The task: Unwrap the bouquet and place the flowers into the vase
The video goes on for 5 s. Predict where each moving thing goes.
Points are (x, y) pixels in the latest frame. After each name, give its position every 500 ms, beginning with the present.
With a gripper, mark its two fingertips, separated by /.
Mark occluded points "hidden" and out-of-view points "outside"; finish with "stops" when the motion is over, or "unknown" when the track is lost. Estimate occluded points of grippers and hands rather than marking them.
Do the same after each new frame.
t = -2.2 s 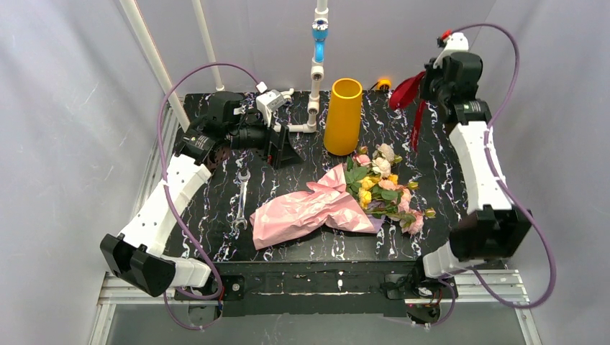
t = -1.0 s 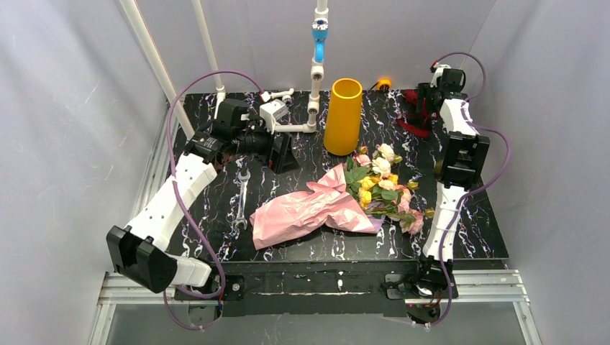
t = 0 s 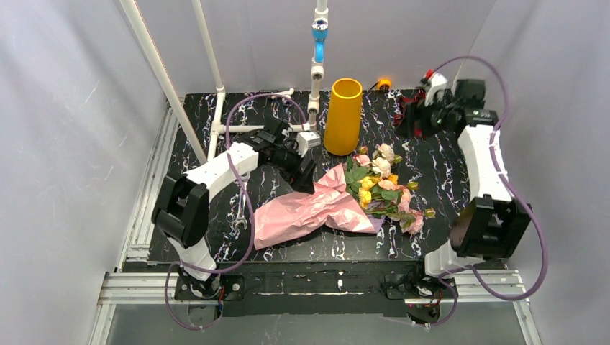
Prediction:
pink and purple wrapping paper: (313, 210) (313, 206) (313, 202) (314, 207) (313, 215) (312, 222) (310, 228) (308, 227) (306, 214) (302, 208) (298, 205)
robot's left gripper: (305, 178)/(314, 192) (315, 192)/(315, 192) (317, 175)/(317, 175) (306, 243)/(306, 243) (294, 220)/(291, 243) (294, 201)/(298, 225) (305, 206)/(306, 212) (289, 180)/(289, 180) (269, 152)/(269, 152) (258, 141)/(258, 141) (253, 130)/(257, 132)
robot's right gripper: (394, 132)/(414, 126) (370, 177)/(385, 169) (364, 172)/(379, 166) (347, 198)/(352, 189) (351, 234)/(351, 220) (359, 248)/(355, 225) (356, 235)/(358, 205) (354, 190)/(371, 167) (352, 189)/(364, 173) (338, 198)/(347, 183) (336, 198)/(345, 183)

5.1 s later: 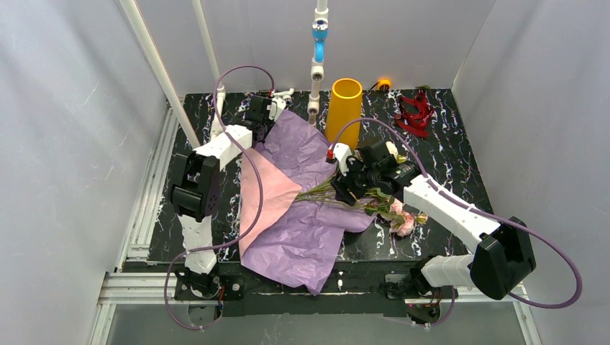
pink and purple wrapping paper: (297, 205) (297, 206) (297, 206) (293, 205) (288, 205) (284, 203) (284, 202) (284, 206) stops
robot's left gripper: (255, 131)/(256, 132) (255, 117)/(277, 135) (303, 170)/(311, 194) (277, 181)/(280, 202) (219, 200)/(225, 225) (218, 202)/(225, 226) (222, 192)/(228, 218) (286, 225)/(278, 253) (297, 250)/(288, 274) (278, 250)/(271, 276) (297, 189)/(298, 209)
robot's right gripper: (336, 198)/(345, 183) (336, 199)/(345, 185) (357, 185)/(368, 177) (359, 191)/(369, 183) (344, 214)/(350, 202) (343, 239)/(343, 227) (354, 246)/(352, 233) (345, 220)/(349, 210) (351, 227)/(354, 218) (362, 229)/(363, 221) (358, 183)/(363, 174)

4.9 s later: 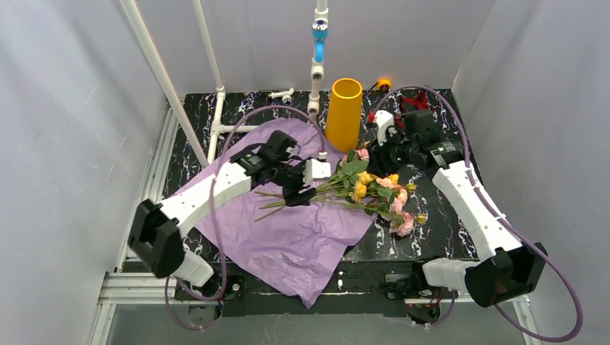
pink rose stem: (364, 210) (364, 210) (364, 212) (363, 196) (368, 151) (371, 127) (374, 118) (384, 75) (391, 40) (385, 45) (366, 54)
robot's left gripper: (312, 188)/(312, 203) (341, 199)/(338, 209) (340, 206)/(340, 208) (344, 196)/(344, 196) (342, 153)/(342, 153) (359, 145)/(359, 145) (359, 144)/(361, 147) (295, 123)/(314, 142) (285, 139)/(304, 157) (289, 141)/(306, 162) (301, 153)/(310, 178)
robot's right gripper: (367, 170)/(376, 163) (383, 163)/(394, 161) (389, 150)/(402, 148) (388, 124)/(411, 122) (384, 135)/(408, 129) (369, 134)/(385, 133) (371, 117)/(372, 117) (404, 36)/(404, 36) outside (402, 20)/(402, 20) (358, 60)/(360, 60)

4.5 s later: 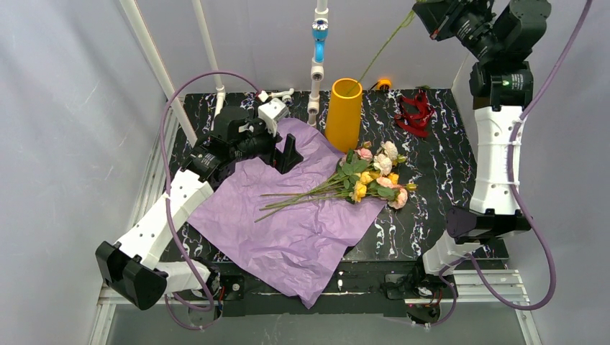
pink rose stem: (386, 45) (368, 53) (356, 58) (350, 60) stops
peach rose stem: (355, 196) (355, 196) (355, 196) (355, 196) (355, 196) (355, 196) (357, 197) (361, 188) (358, 155) (371, 138) (385, 117)
robot's left gripper: (284, 138)/(303, 157) (297, 149)/(308, 174) (310, 167)/(314, 187) (324, 191)/(323, 199) (326, 201)/(326, 206) (326, 197)/(325, 203) (332, 202)/(332, 202) (343, 195)/(344, 196) (350, 152)/(350, 153) (363, 154)/(363, 155) (333, 144)/(346, 175)
robot's right gripper: (419, 2)/(419, 2) (364, 51)/(364, 51) (360, 59)/(382, 58) (385, 69)/(410, 70) (388, 108)/(413, 108) (388, 113)/(414, 112) (386, 115)/(411, 114) (377, 112)/(397, 108) (377, 130)/(396, 129) (382, 119)/(393, 125) (395, 84)/(397, 84)

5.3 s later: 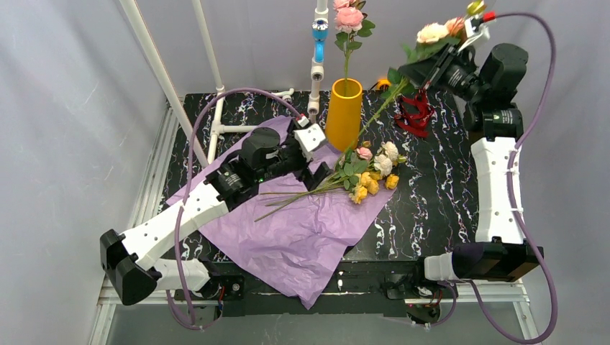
peach rose stem: (405, 82) (406, 44) (395, 45) (374, 52) (363, 64) stops
white rose stem: (347, 178) (347, 178) (347, 178) (347, 178) (347, 178) (347, 178) (347, 178) (347, 175) (351, 152) (360, 135) (375, 134)
robot's left gripper: (318, 140)/(334, 169) (296, 140)/(316, 165) (295, 140)/(315, 164) (293, 150)/(312, 171) (292, 156)/(309, 175) (300, 167)/(307, 181) (319, 183)/(321, 188) (332, 184)/(334, 187) (335, 182)/(335, 182) (343, 157)/(343, 157) (364, 164)/(364, 164)
robot's right gripper: (401, 66)/(403, 66) outside outside (370, 26)/(372, 25) (354, 49)/(374, 46) (375, 64)/(398, 61) (383, 97)/(407, 95) (386, 108)/(411, 107) (385, 114)/(410, 112) (376, 142)/(396, 140) (370, 139)/(381, 140)

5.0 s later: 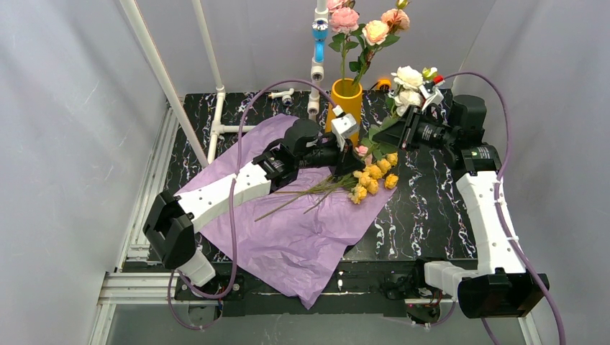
white rose stem: (375, 135) (396, 86) (407, 32) (399, 41) (372, 51) (345, 72) (353, 76) (364, 81) (367, 77) stops
yellow rose stem: (344, 184) (344, 184) (344, 184) (344, 184) (344, 184) (344, 184) (344, 184) (344, 184) (344, 184) (343, 182) (344, 167)
robot's left gripper: (366, 164)/(366, 164) (320, 134)/(339, 154) (285, 141)/(307, 155) (285, 140)/(307, 155) (287, 143)/(308, 158) (288, 150)/(307, 167) (298, 165)/(306, 187) (305, 181)/(306, 191) (294, 188)/(293, 197) (286, 190)/(286, 190) (304, 188)/(304, 188)
robot's right gripper: (374, 135)/(377, 135) (388, 83)/(388, 83) (418, 5)/(419, 4) (409, 19)/(410, 19) (369, 44)/(369, 44) (343, 64)/(362, 55) (365, 73)/(390, 65) (382, 102)/(408, 98) (383, 105)/(409, 102) (384, 118)/(410, 115) (382, 153)/(406, 149)

